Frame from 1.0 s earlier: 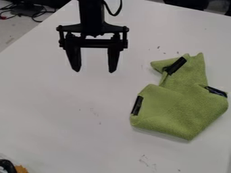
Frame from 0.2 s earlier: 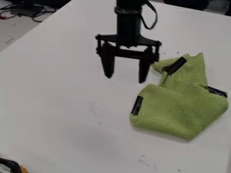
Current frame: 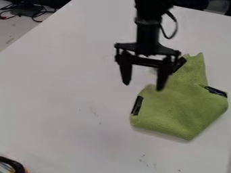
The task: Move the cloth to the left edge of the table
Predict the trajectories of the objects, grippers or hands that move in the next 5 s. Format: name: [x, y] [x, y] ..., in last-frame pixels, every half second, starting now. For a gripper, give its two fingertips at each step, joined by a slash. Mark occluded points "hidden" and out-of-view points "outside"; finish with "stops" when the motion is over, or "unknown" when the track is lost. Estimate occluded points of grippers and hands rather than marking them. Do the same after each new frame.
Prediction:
green cloth: [182, 100] [182, 100] [181, 100] [168, 97] [153, 94] [122, 88] [91, 86] stops
black robot gripper: [127, 85]/[159, 91] [168, 97]/[201, 105] [170, 108]/[199, 117] [148, 105]/[176, 114] [127, 103]/[152, 111] [97, 98]/[121, 105] [64, 94]/[87, 101] [51, 87]/[75, 94] [61, 77]/[88, 83] [91, 71]/[122, 76] [121, 65]/[155, 69]

